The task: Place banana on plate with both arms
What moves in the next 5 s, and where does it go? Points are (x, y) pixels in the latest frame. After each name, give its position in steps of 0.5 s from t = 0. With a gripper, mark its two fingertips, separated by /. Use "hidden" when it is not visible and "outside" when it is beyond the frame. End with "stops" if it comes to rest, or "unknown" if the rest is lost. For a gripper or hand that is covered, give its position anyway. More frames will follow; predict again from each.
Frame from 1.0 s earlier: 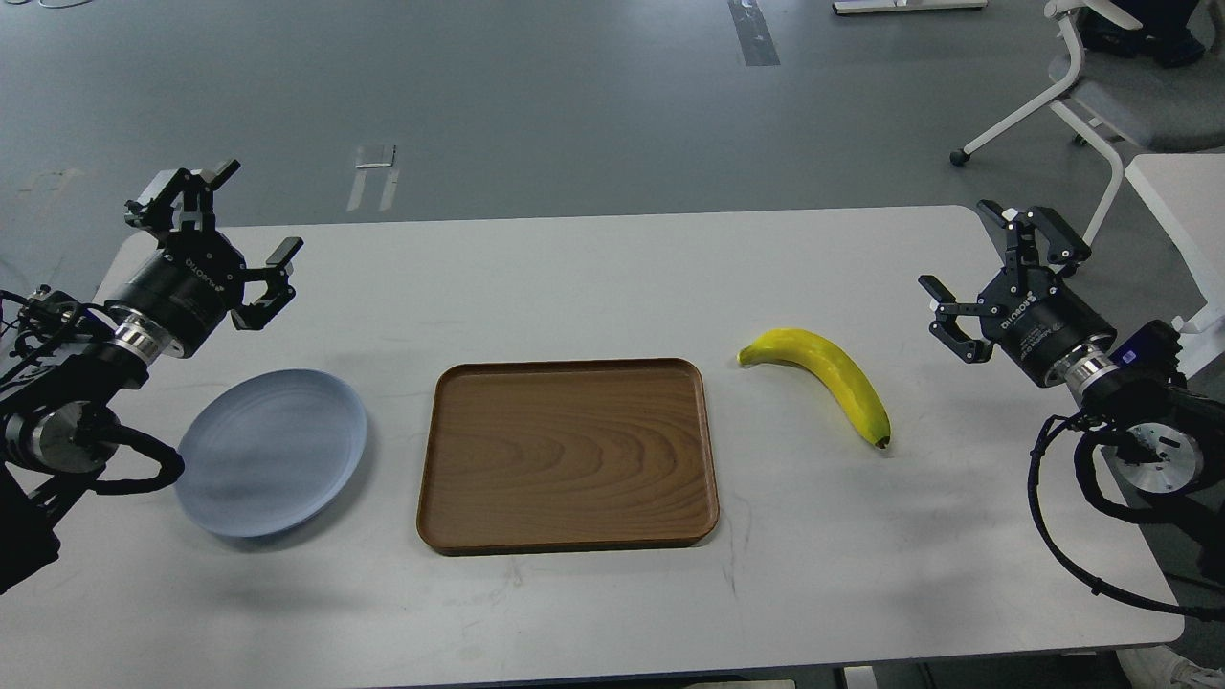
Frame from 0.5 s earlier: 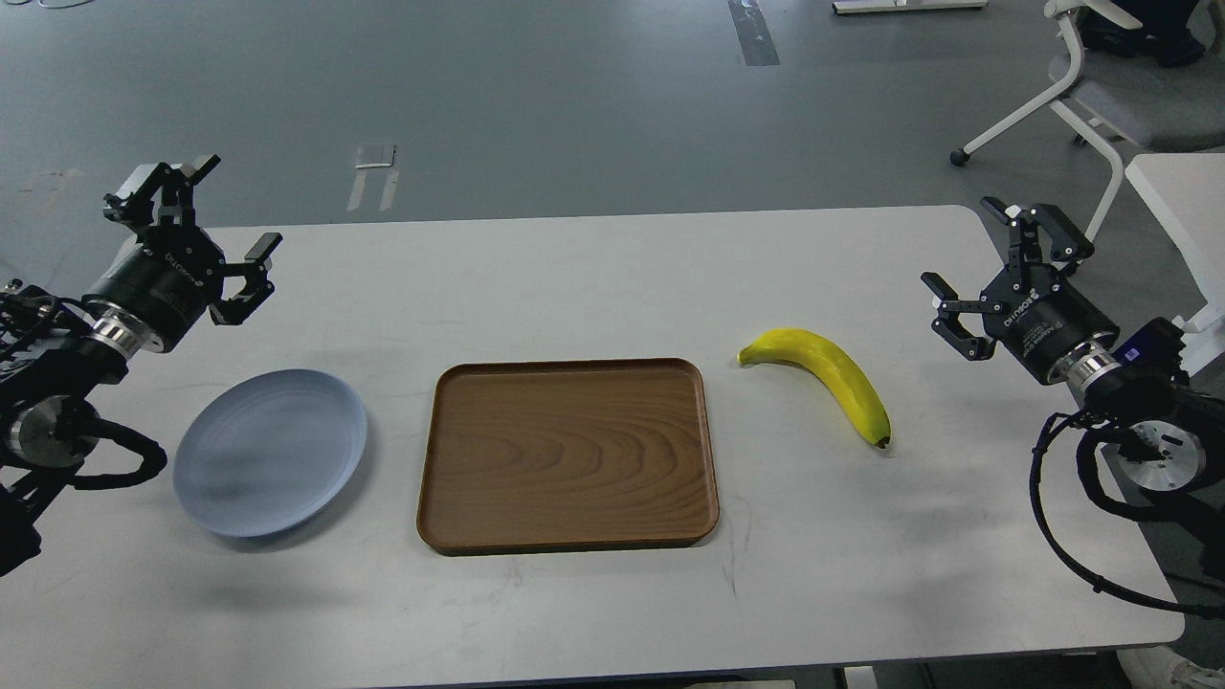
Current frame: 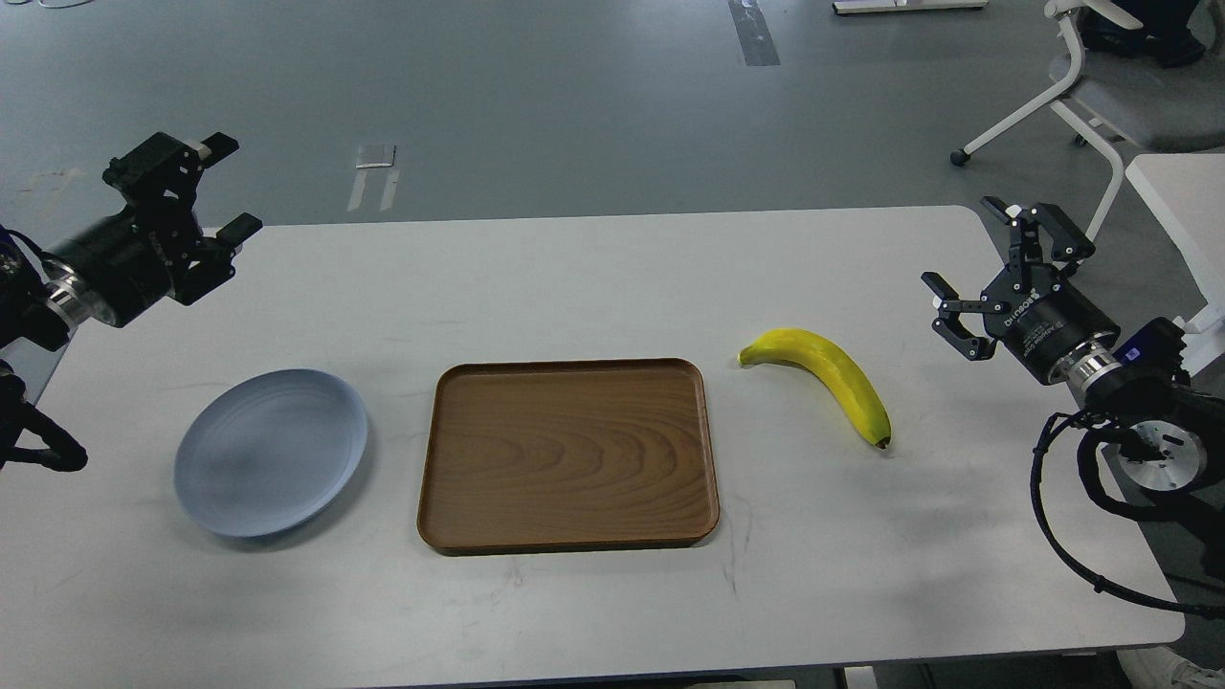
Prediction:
light blue plate: (272, 454) (272, 454) (272, 454) (272, 454) (272, 454) (283, 444) (362, 361) (507, 385) (596, 439) (605, 452) (605, 452)
robot's left gripper: (232, 140)/(253, 212) (241, 325)/(178, 322) (173, 415)/(102, 403) (202, 433)/(142, 432) (209, 439)/(185, 438) (205, 429)/(205, 429) (303, 312)/(303, 312) (524, 339)/(524, 339) (549, 377)/(549, 377) (577, 393)/(527, 368) (528, 161)/(500, 209)

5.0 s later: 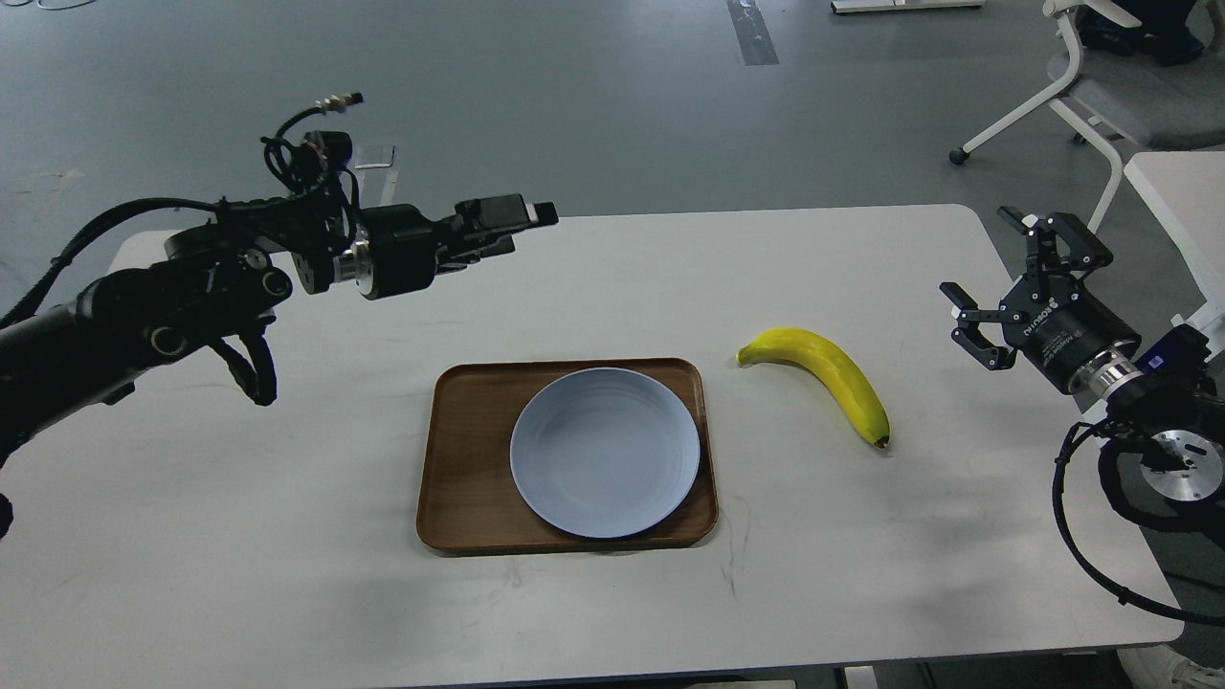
yellow banana: (827, 377) (827, 377) (827, 377) (827, 377) (827, 377) (763, 366) (693, 353) (622, 383) (620, 415) (611, 432) (611, 433)
robot's left gripper: (538, 176)/(506, 218) (247, 163)/(308, 231) (251, 176)/(316, 241) (250, 172)/(316, 238) (251, 170)/(316, 236) (248, 169)/(313, 236) (257, 163)/(323, 230) (274, 163)/(341, 229) stops
robot's right gripper: (1010, 208)/(952, 277) (972, 234)/(934, 305) (896, 225)/(929, 265) (828, 355)/(884, 342) (819, 370)/(836, 363) (850, 359)/(850, 359) (744, 291)/(744, 291) (624, 378)/(624, 378) (614, 421)/(634, 403) (605, 413)/(653, 376) (741, 143)/(774, 186)

